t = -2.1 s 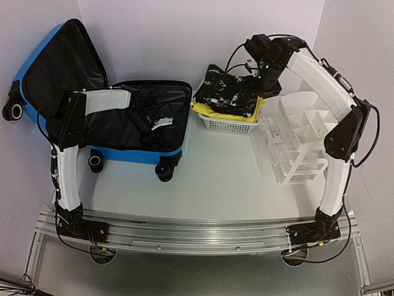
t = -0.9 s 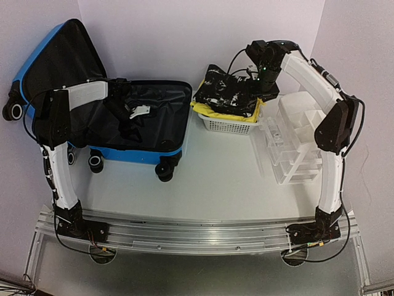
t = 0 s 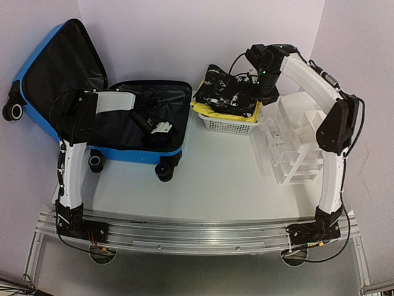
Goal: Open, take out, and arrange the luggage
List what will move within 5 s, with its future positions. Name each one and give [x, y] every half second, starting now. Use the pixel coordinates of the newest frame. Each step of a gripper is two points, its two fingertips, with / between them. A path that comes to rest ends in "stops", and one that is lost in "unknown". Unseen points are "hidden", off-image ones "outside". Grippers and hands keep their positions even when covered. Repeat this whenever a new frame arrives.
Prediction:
round jar with black lid: [163, 142] [163, 125] [164, 107] [171, 89] [172, 99] [174, 101] [186, 103] [249, 100] [271, 113] [272, 115] [269, 119]
left gripper: [168, 142]/[154, 147] [168, 124]/[157, 131] [169, 105]/[161, 115] [176, 84]/[170, 98] [175, 90]/[173, 110] [176, 92]/[175, 112] [176, 96]/[173, 115] [176, 99]/[174, 117] [174, 102]/[172, 119] stops
right gripper: [258, 105]/[264, 106] [252, 94]/[263, 102] [242, 82]/[257, 96] [200, 76]/[217, 84] [184, 81]/[201, 93] [174, 90]/[188, 103] [185, 97]/[194, 104] [244, 94]/[251, 104] [266, 113]/[275, 116] [267, 117]/[276, 116] [264, 120]/[273, 120]

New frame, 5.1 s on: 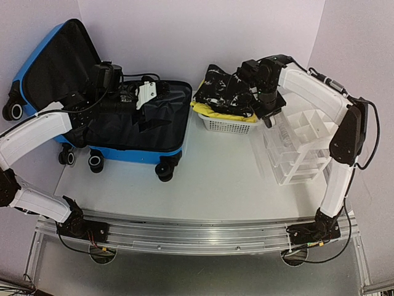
round jar with black lid: [268, 120] [277, 125] [274, 125] [274, 124] [281, 126] [285, 127] [283, 129] [283, 129] [285, 128] [291, 128] [298, 129]
white plastic drawer organizer: [301, 138] [307, 137] [309, 137] [309, 137] [311, 138] [313, 138] stops
clear plastic drawer: [275, 131] [280, 132] [277, 132] [276, 132] [283, 130] [285, 130] [285, 130] [286, 130] [287, 130] [294, 130] [301, 131]
left gripper: [174, 104]/[172, 121] [171, 109]/[170, 125] [170, 111]/[169, 127] [170, 112]/[168, 128] [170, 112]/[168, 128] [170, 112]/[168, 128] [170, 112]/[168, 129] [170, 112]/[168, 129] [170, 113]/[168, 129] [169, 111]/[168, 127] [169, 108]/[168, 125]
right gripper: [263, 120]/[272, 121] [273, 127]/[281, 125] [269, 126]/[279, 126] [268, 124]/[279, 124] [274, 124]/[287, 125] [269, 116]/[285, 118] [257, 124]/[266, 122] [255, 130]/[261, 127] [257, 134]/[263, 133] [264, 130]/[270, 129] [272, 125]/[277, 123]

